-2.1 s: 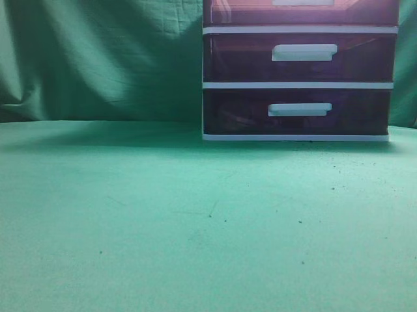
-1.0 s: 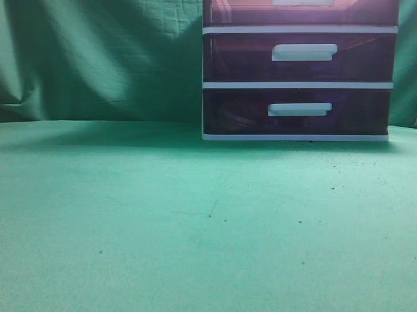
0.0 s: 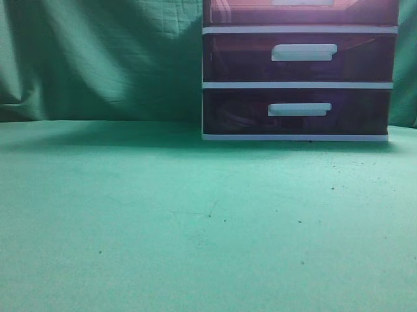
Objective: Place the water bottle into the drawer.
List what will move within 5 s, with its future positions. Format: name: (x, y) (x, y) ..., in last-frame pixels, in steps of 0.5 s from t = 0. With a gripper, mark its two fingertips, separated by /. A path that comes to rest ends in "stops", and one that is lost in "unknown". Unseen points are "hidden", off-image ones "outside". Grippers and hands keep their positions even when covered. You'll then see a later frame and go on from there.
left gripper: outside outside outside (4, 93)/(2, 38) (6, 100)/(8, 53) outside outside outside outside outside outside

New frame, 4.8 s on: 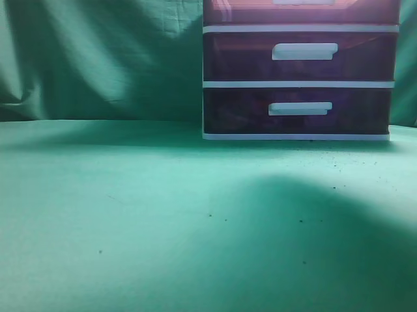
clear plastic water bottle: hidden hidden hidden hidden hidden hidden hidden hidden hidden (231, 3) (240, 3)
right gripper: outside (312, 13)/(319, 1) (305, 2)/(309, 0) outside outside outside outside outside outside outside outside

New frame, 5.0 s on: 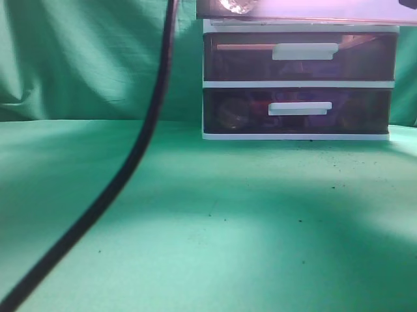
translucent purple drawer with white handle: (308, 10) (308, 10) (307, 8) (307, 9) (306, 10) (305, 9) (303, 10) (300, 10) stops
clear plastic water bottle: (238, 3) (261, 4) (280, 3) (300, 7) (310, 7) (302, 9) (288, 14) (283, 15) stops

